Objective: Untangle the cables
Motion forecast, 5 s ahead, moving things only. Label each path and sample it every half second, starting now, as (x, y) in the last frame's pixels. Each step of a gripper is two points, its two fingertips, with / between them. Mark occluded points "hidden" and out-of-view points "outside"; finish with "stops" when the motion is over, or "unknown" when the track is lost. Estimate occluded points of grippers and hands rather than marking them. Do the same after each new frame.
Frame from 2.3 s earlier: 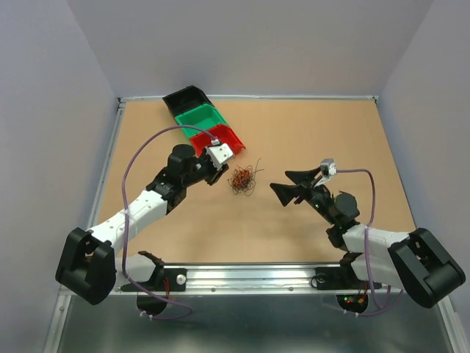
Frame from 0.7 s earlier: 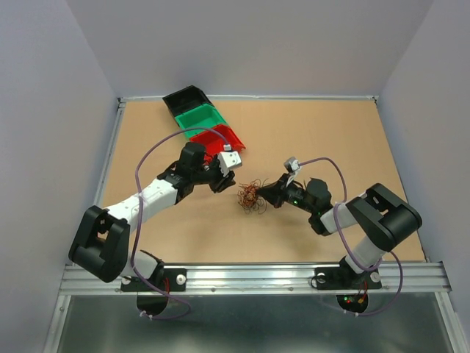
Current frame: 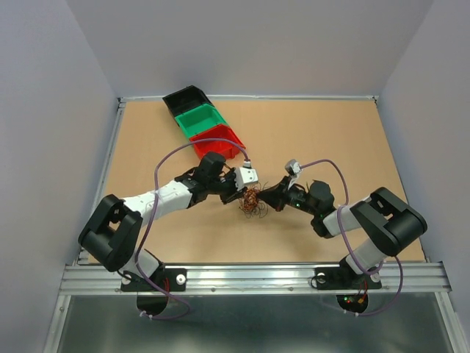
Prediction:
tangle of orange and dark cables: (253, 201) (256, 184) (264, 167) (300, 171) (318, 182) (287, 182) (278, 185) stops
thin dark cable: (252, 200) (250, 182) (247, 163) (193, 148) (140, 135) (184, 134) (198, 120) (210, 113) (216, 128) (216, 137) (219, 142)
thin dark cable: (253, 201) (256, 185) (264, 167) (300, 171) (319, 182) (288, 182) (278, 183) stops
thin dark cable: (253, 202) (257, 185) (264, 168) (300, 172) (318, 183) (287, 183) (278, 185) stops
robot's left gripper: (243, 191)/(244, 195) (239, 182)/(239, 182) (211, 152)/(211, 152) (167, 138)/(167, 138) (130, 129)/(130, 129) (166, 133)/(166, 133) (184, 109)/(184, 109) (196, 110)/(196, 110) (213, 129)/(213, 129) (195, 129)/(195, 129) (208, 146)/(208, 146)
robot's right gripper: (255, 195)/(255, 195) (256, 192)/(256, 192) (284, 167)/(284, 167) (322, 169)/(322, 169) (346, 174)/(346, 174) (302, 181)/(304, 181) (286, 185)/(303, 180) (287, 183)/(305, 176) (287, 182)/(305, 176) (286, 184)/(303, 178) (285, 185)/(303, 180)

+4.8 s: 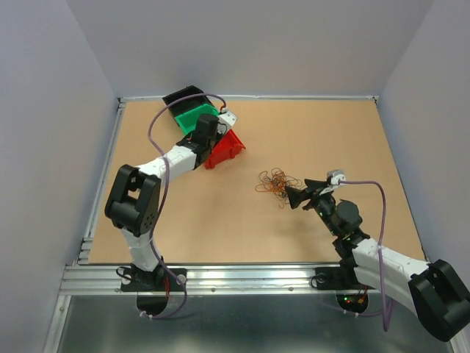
black bin: (187, 101) (186, 101) (186, 101) (186, 101) (186, 101) (179, 105) (153, 122) (152, 129) (152, 129) (160, 124) (182, 128)
green bin: (201, 121) (200, 121) (200, 121) (200, 121) (200, 121) (196, 121) (183, 121) (180, 118) (181, 118) (191, 127) (202, 147)
red bin: (217, 146) (217, 146) (217, 146) (217, 146) (217, 146) (217, 141) (214, 121) (209, 106) (209, 107) (223, 131) (223, 171)
thin dark cable: (219, 140) (219, 144) (219, 144) (219, 144) (219, 143) (219, 138) (216, 120) (210, 106) (210, 104) (224, 129) (225, 169)
robot's left gripper: (205, 138)/(205, 138) (208, 145)/(208, 145) (205, 140)/(208, 142) (202, 138)/(206, 141) (201, 124)/(211, 132) (211, 122)/(219, 129) (212, 130)/(212, 130) (207, 123)/(207, 123) (208, 111)/(208, 111) (223, 145)/(223, 145) (219, 180)/(219, 180)
robot's right gripper: (285, 185)/(303, 179) (283, 188)/(301, 183) (278, 181)/(296, 179) (285, 180)/(285, 180) stops

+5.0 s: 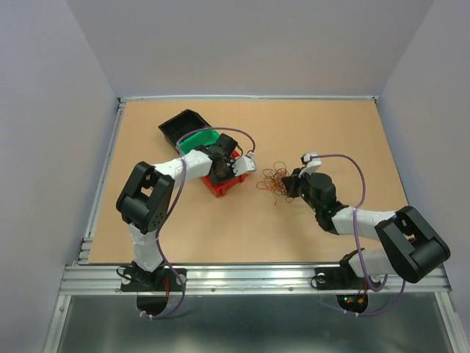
black bin: (184, 128) (198, 129) stops
tangle of orange and dark cables: (276, 182) (275, 182) (275, 182) (275, 182) (275, 182) (275, 182) (275, 182) (275, 182) (274, 183) (268, 189) (263, 201)
thin dark cable: (276, 179) (275, 179) (275, 179) (275, 179) (275, 179) (275, 179) (275, 179) (275, 179) (274, 180) (268, 186) (262, 197)
thin dark cable: (277, 183) (276, 183) (276, 183) (276, 183) (276, 183) (276, 183) (276, 183) (276, 183) (275, 183) (269, 190) (263, 201)
robot's left gripper: (219, 180)/(219, 180) (213, 181)/(213, 181) (212, 176)/(214, 182) (208, 168)/(213, 178) (206, 158)/(218, 179) (218, 164)/(225, 179) (220, 179)/(220, 179) (217, 178)/(218, 180) (211, 163)/(217, 173) (220, 150)/(230, 169) (264, 164)/(267, 186)
robot's right gripper: (283, 177)/(283, 177) (281, 180)/(281, 180) (280, 180)/(280, 180) (280, 180)/(280, 180) (280, 180)/(280, 180) (279, 181)/(279, 181) (279, 181)/(279, 181) (278, 181)/(278, 181) (277, 182)/(277, 182) (267, 184)/(267, 184) (267, 195)/(267, 195)

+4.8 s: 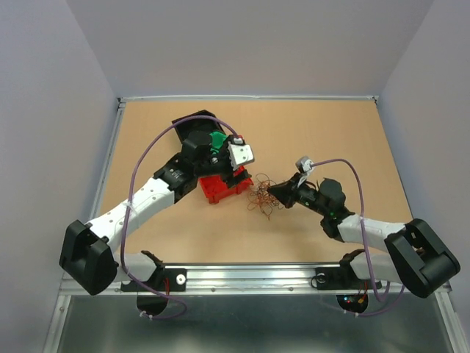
tangle of orange and dark cables: (264, 196) (261, 207) (262, 211) (261, 207) (257, 196) (261, 182) (304, 188) (322, 192) stops
thin dark cable: (263, 192) (261, 204) (260, 206) (256, 200) (250, 186) (247, 168) (185, 153) (172, 138) (185, 133) (181, 124) (181, 112)
thin dark cable: (264, 196) (262, 207) (264, 212) (262, 211) (259, 204) (261, 193) (297, 196) (311, 199) stops
robot's left gripper: (244, 153)/(251, 175) (270, 182)/(271, 196) (270, 191)/(270, 191) (266, 183)/(266, 183) (247, 172)/(247, 172) (218, 150)/(218, 150) (144, 132)/(144, 132) (159, 126)/(159, 126) (178, 104)/(178, 104) (171, 107)/(171, 107) (150, 83)/(150, 83)
robot's right gripper: (266, 189)/(266, 189) (265, 200)/(265, 200) (264, 202)/(264, 202) (260, 208)/(266, 197) (253, 204)/(253, 203) (279, 179)/(279, 179) (334, 171)/(334, 171) (319, 170)/(336, 174) (310, 173)/(328, 174) stops

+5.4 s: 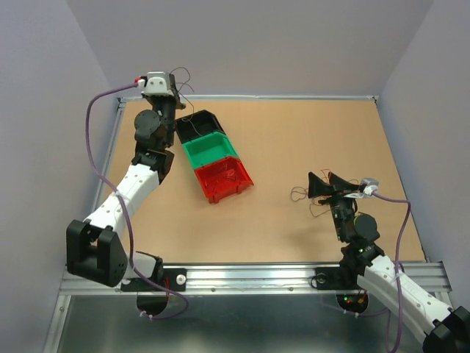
tangle of orange and dark cables: (322, 193) (322, 194) (322, 194) (321, 196) (320, 200) (319, 202) (319, 202) (314, 203) (307, 203) (300, 204) (298, 205)
thin dark cable: (186, 102) (198, 116) (208, 131) (215, 141) (216, 144) (219, 145) stops
thin dark cable: (311, 200) (311, 200) (311, 201) (311, 202) (310, 204) (309, 207) (309, 207) (306, 207) (301, 209) (296, 210) (295, 211)
robot's left gripper: (171, 74)/(171, 74) (197, 118)/(197, 118) (204, 125)/(204, 125) (212, 146)/(212, 146) (208, 150)/(208, 150) (201, 141)/(201, 141) (194, 146)/(196, 147) (194, 138)/(206, 148) (191, 128)/(208, 141) (200, 128)/(217, 143) (252, 171)/(259, 192)
robot's right gripper: (308, 172)/(326, 172) (305, 174)/(323, 172) (304, 174)/(322, 173) (304, 175)/(321, 173) (295, 183)/(313, 181) (291, 185)/(309, 183) (291, 186)/(308, 184) (299, 180)/(319, 182) (313, 177)/(334, 187) (295, 180)/(295, 180) (289, 179)/(289, 179)

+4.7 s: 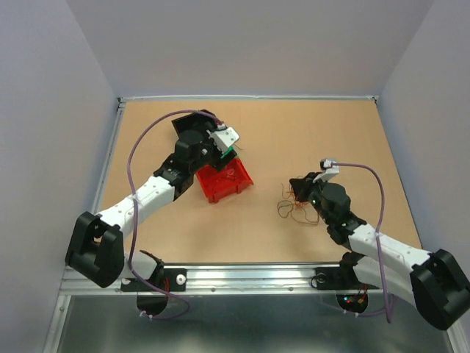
tangle of orange and dark cables: (297, 204) (298, 205) (298, 206) (298, 208) (308, 199) (306, 192) (311, 195) (322, 203) (333, 211) (332, 210) (329, 209)
thin dark cable: (295, 210) (295, 212) (295, 213) (295, 213) (297, 203) (255, 165) (212, 134) (176, 112) (140, 90) (161, 101) (179, 116)
robot's left gripper: (215, 135)/(230, 153) (260, 184)/(265, 204) (274, 191)/(279, 210) (282, 207)/(283, 211) (282, 199)/(282, 199) (190, 121)/(190, 121) (128, 121)/(128, 121) (119, 110)/(119, 110) (125, 83)/(125, 83) (163, 64)/(163, 64) (185, 85)/(185, 85)
robot's right gripper: (291, 178)/(291, 178) (292, 177)/(292, 177) (299, 175)/(299, 175) (300, 177)/(300, 177) (318, 174)/(318, 174) (342, 178)/(342, 178) (365, 185)/(365, 185) (360, 192)/(360, 192) (359, 193)/(359, 193) (347, 185)/(347, 185) (342, 180)/(342, 180)

